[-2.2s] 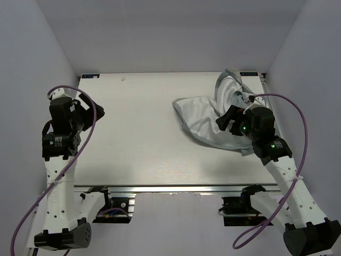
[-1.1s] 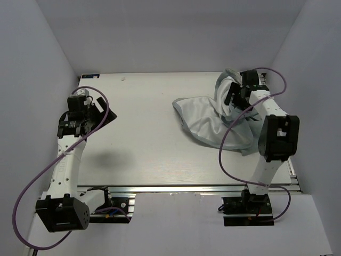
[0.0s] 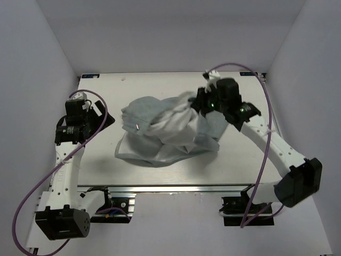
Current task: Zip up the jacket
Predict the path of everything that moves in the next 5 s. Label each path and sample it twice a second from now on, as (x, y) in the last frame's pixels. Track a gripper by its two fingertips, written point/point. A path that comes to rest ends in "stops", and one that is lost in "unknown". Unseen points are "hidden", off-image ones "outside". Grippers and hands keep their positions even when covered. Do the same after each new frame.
gray zip jacket with white lining: (172, 129) (173, 131) (173, 131) (173, 131) (173, 127) (167, 108) (157, 83) (166, 105) (169, 116) (174, 121) (178, 123)
robot's left gripper: (98, 129)/(113, 119) (103, 152)/(117, 141) (112, 160)/(124, 148) (121, 155)/(131, 147) (123, 145)/(123, 145) (95, 100)/(95, 100) (29, 73)/(29, 73) (83, 61)/(83, 61) (107, 94)/(107, 94) (174, 129)/(174, 129) (167, 123)/(186, 126)
robot's right gripper: (191, 105)/(195, 104) (197, 125)/(212, 119) (166, 152)/(172, 135) (161, 148)/(165, 132) (171, 119)/(171, 119) (212, 55)/(213, 55) (276, 22)/(276, 22) (237, 30)/(238, 30) (218, 76)/(234, 78) (220, 112)/(236, 116) (216, 119)/(231, 122)

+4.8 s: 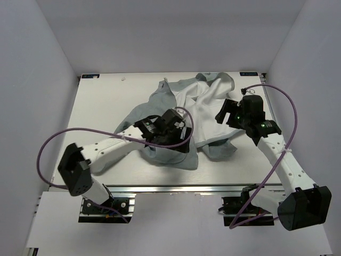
gray zip jacket with white lining: (178, 123) (178, 123) (178, 123) (177, 123) (173, 126) (169, 129) (168, 129) (168, 128) (167, 127) stops
robot's left gripper: (171, 145)/(188, 150) (143, 93)/(160, 91) (158, 100)/(169, 99) (164, 88)/(164, 88) (150, 101)/(155, 98) (129, 100)/(143, 92) (172, 108)/(185, 104) (183, 99)/(184, 98) (177, 77)/(178, 76) (159, 88)/(169, 83) (143, 106)/(157, 100)
robot's right gripper: (216, 117)/(232, 121) (222, 106)/(238, 110) (223, 88)/(237, 88) (226, 81)/(226, 81) (163, 98)/(166, 98) (183, 113)/(198, 111) (234, 125)/(247, 133) (231, 121)/(237, 123) (216, 109)/(216, 109) (184, 167)/(194, 156) (185, 139)/(200, 135)

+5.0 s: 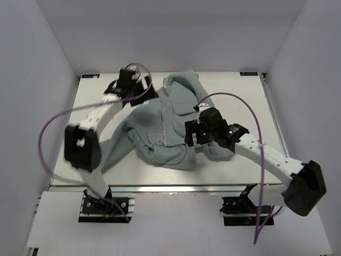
gray zip jacket with white lining: (165, 127) (165, 127) (166, 125) (172, 135) (172, 135) (174, 135) (179, 120) (177, 113) stops
robot's left gripper: (144, 103)/(158, 97) (153, 133)/(167, 128) (143, 128)/(156, 121) (128, 123)/(141, 114) (121, 120)/(135, 111) (155, 139)/(170, 135) (162, 125)/(174, 119) (159, 120)/(171, 116) (149, 131)/(162, 127) (147, 135)/(160, 131) (147, 137)/(160, 133)
robot's right gripper: (185, 141)/(200, 137) (186, 135)/(198, 132) (199, 128)/(199, 128) (206, 156)/(208, 156) (203, 157)/(219, 154) (187, 162)/(201, 158) (197, 141)/(211, 139) (195, 124)/(209, 118) (195, 140)/(206, 136) (195, 138)/(206, 135) (195, 136)/(206, 134)

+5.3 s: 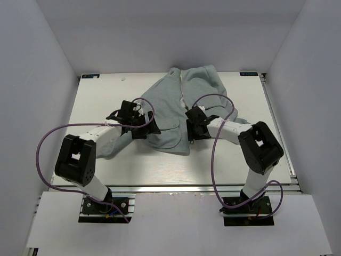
robot's left gripper: (147, 137)/(160, 133) (146, 137)/(159, 133) (146, 138)/(159, 133) (146, 138)/(159, 134) (146, 139)/(159, 134) (146, 139)/(159, 134) (145, 139)/(159, 135) (144, 139)/(158, 135) (153, 138)/(167, 136) (176, 146)/(191, 150) (172, 151)/(185, 154)
robot's right gripper: (192, 138)/(203, 137) (201, 142)/(201, 142) (202, 146)/(203, 146) (196, 162)/(205, 158) (195, 157)/(205, 154) (194, 156)/(202, 154) (195, 156)/(201, 155) (198, 154)/(198, 154) (195, 139)/(195, 139) (211, 139)/(211, 139) (216, 144)/(216, 144)

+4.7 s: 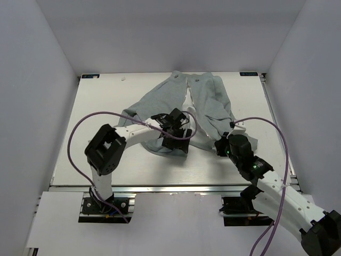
robot's left gripper: (174, 149)/(187, 152) (173, 152)/(186, 155) (174, 153)/(183, 154) (179, 153)/(179, 153) (185, 141)/(185, 141) (189, 123)/(189, 123) (191, 123)/(191, 123) stops
robot's right gripper: (216, 143)/(216, 143) (217, 144)/(217, 144) (218, 146)/(218, 146) (217, 147)/(217, 147) (208, 142)/(208, 142) (201, 126)/(201, 126) stops

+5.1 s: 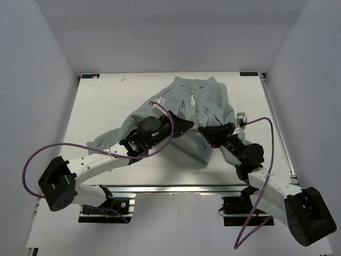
robot's left gripper: (193, 123)/(193, 123) (193, 122)/(193, 122) (193, 123)/(193, 123) (193, 123)/(193, 123) (193, 123)/(193, 123) (193, 123)/(193, 123) (193, 123)/(193, 123) (192, 124)/(192, 124) (192, 122)/(192, 122) (192, 118)/(192, 118) (192, 112)/(192, 112)
robot's right gripper: (199, 126)/(199, 126) (198, 127)/(198, 127) (199, 126)/(199, 126) (198, 126)/(198, 126) (199, 126)/(199, 126) (199, 126)/(199, 126) (198, 126)/(198, 126) (200, 125)/(200, 125) (201, 124)/(201, 124) (202, 116)/(202, 116) (201, 115)/(201, 115)

